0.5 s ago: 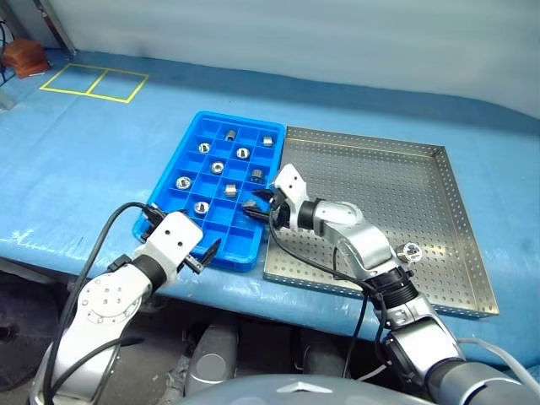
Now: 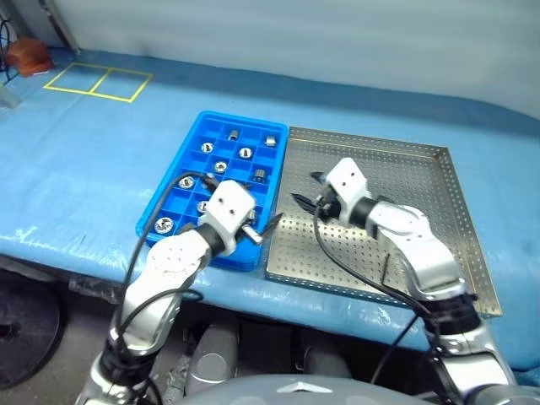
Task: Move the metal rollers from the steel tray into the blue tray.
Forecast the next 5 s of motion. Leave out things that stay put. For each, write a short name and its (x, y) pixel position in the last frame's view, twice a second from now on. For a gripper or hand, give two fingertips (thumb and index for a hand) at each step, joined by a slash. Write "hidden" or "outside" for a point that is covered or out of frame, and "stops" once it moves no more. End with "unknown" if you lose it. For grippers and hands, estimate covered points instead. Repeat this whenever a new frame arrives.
shiny metal roller: hidden hidden (384, 235) (374, 228) (333, 217) (270, 215) (245, 194) (235, 183) (230, 185) (225, 192) (215, 197)
shiny metal roller: hidden hidden (200, 197) (200, 197) hidden hidden hidden hidden hidden (329, 212) (319, 210)
left gripper: (248, 185)/(283, 213) (271, 193)/(300, 225) (293, 201)/(317, 236) (293, 202)/(315, 237) (249, 198)/(279, 230) (175, 197)/(218, 224) (159, 210)/(206, 236) (180, 212)/(229, 238) (212, 202)/(255, 229) (252, 189)/(287, 219) (270, 190)/(296, 220)
right gripper: (291, 194)/(310, 175) (326, 213)/(340, 195) (360, 231)/(370, 216) (363, 232)/(374, 220) (323, 222)/(337, 212) (260, 224)/(273, 208) (237, 204)/(249, 188) (226, 192)/(240, 177) (254, 184)/(272, 168) (290, 177)/(313, 161) (303, 191)/(325, 178)
white-gloved human hand: outside outside (292, 153)/(287, 149) (226, 182)/(220, 177) (259, 205)/(251, 201) (402, 209)/(389, 202) outside outside outside outside outside

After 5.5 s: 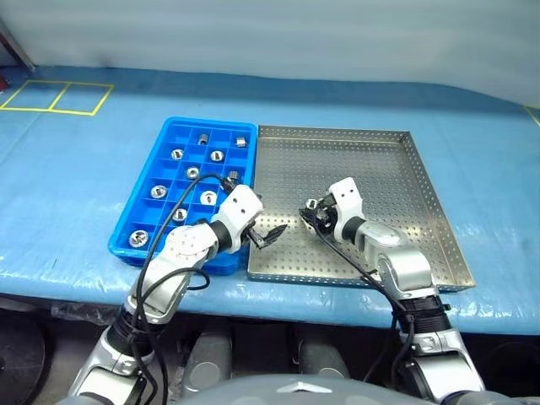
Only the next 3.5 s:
shiny metal roller: (208, 198) (208, 198) (222, 195) hidden hidden hidden hidden (258, 193)
shiny metal roller: (311, 206) (305, 197) (233, 221) (213, 223) (222, 220) (228, 223) (235, 230) (240, 236)
left gripper: (262, 196)/(287, 224) (236, 197)/(271, 227) (177, 213)/(226, 238) (160, 224)/(216, 247) (165, 223)/(220, 246) (177, 215)/(230, 239) (197, 204)/(246, 228) (235, 176)/(277, 201)
right gripper: (299, 211)/(316, 202) (294, 202)/(310, 192) (225, 233)/(237, 213) (205, 234)/(218, 214) (213, 230)/(226, 212) (226, 219)/(239, 200) (243, 202)/(257, 181) (283, 181)/(303, 165)

